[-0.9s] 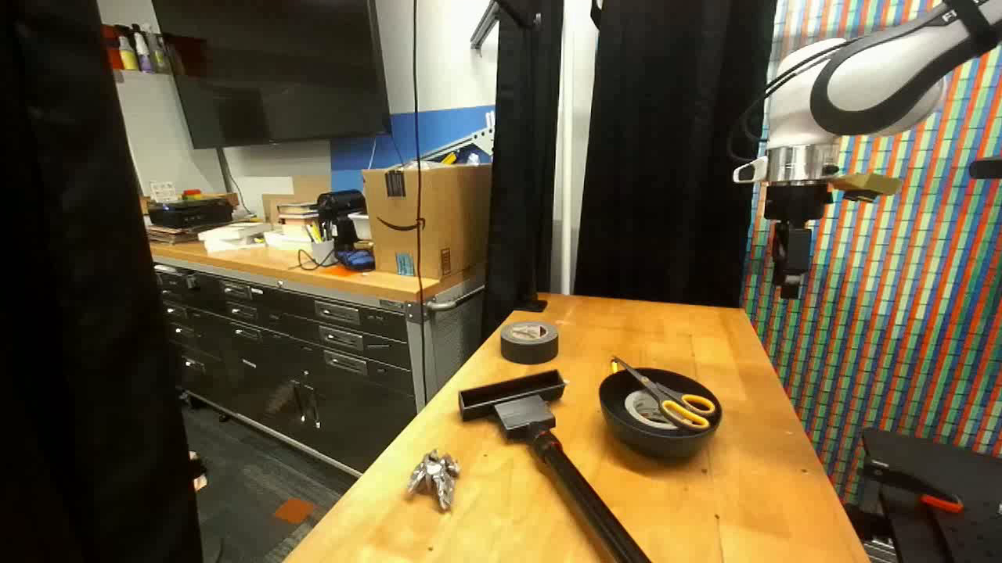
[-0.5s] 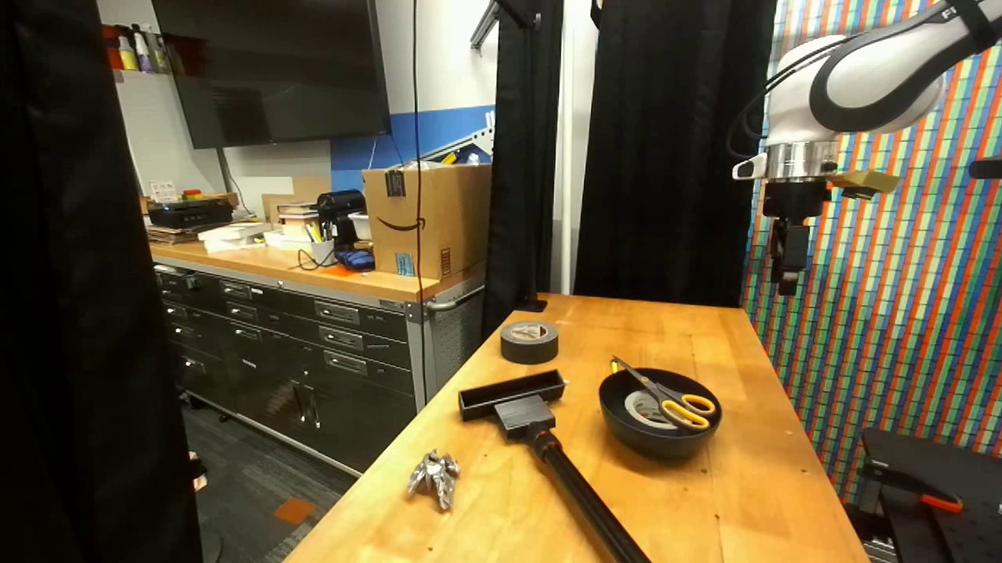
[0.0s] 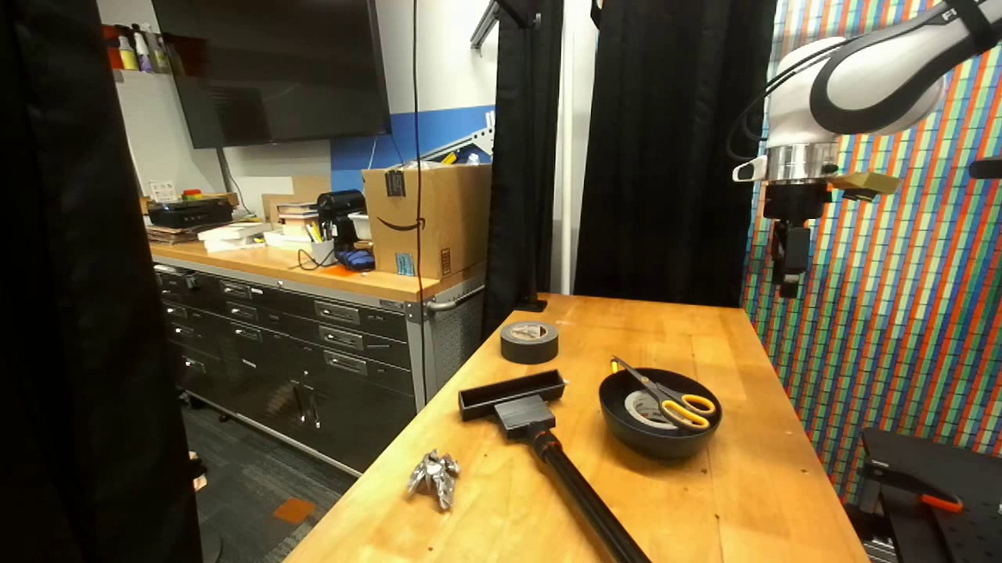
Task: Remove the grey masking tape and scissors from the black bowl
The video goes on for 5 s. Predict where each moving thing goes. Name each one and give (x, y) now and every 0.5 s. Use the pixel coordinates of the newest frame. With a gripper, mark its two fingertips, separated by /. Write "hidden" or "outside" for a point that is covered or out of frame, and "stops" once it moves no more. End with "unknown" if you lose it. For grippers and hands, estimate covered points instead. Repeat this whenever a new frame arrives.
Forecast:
scissors with yellow handles: (670, 400) (670, 400) (670, 400) (670, 400) (670, 400) (670, 400) (670, 400) (673, 389) (677, 371) (683, 349) (695, 314)
light grey tape roll: (656, 414) (656, 414) (656, 414) (656, 414) (656, 414) (656, 414) (656, 414) (656, 409) (655, 400) (656, 384) (665, 344)
gripper: (779, 285)/(788, 297) (771, 285)/(773, 293) (748, 299)/(736, 300) (710, 318)/(680, 317) (693, 353)/(657, 357) (696, 381)/(660, 389) (693, 397)/(659, 409) (674, 404)/(655, 412) (668, 395)/(662, 398) (673, 365)/(668, 369) (683, 327)/(677, 329)

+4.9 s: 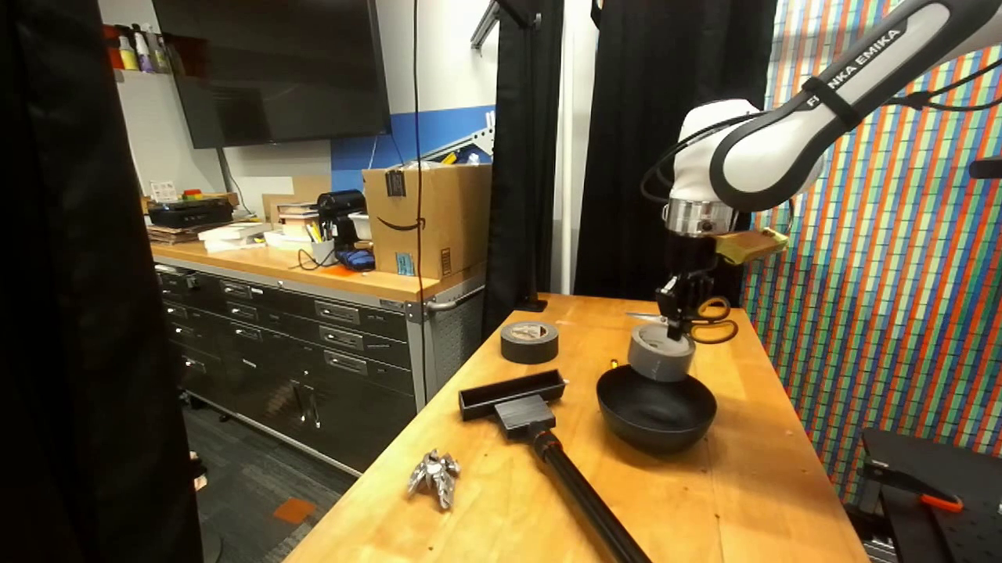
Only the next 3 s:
scissors with yellow handles: (690, 321) (708, 296) (702, 303) (695, 311) stops
light grey tape roll: (661, 352) (678, 323) (673, 328) (667, 336) stops
gripper: (680, 336)/(674, 339) (699, 309)/(693, 311) (704, 310)/(697, 312) (688, 324)/(682, 325) (692, 322)/(671, 325) stops

